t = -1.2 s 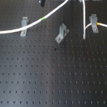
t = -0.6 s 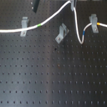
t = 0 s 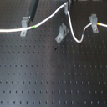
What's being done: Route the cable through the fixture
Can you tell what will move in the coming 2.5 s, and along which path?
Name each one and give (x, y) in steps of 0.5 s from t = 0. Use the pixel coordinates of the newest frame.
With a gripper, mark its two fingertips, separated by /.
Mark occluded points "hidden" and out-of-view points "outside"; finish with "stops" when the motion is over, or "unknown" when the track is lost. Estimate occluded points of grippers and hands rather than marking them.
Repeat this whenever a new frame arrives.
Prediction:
white cable with colored bands: (52, 16) (49, 17) (47, 18) (49, 19) (54, 21) (58, 23)
robot gripper: (66, 14)/(69, 13) (61, 14)/(64, 13) (60, 16)/(63, 15) (58, 18)/(62, 17) (58, 20)/(61, 19) (57, 22)/(60, 21)

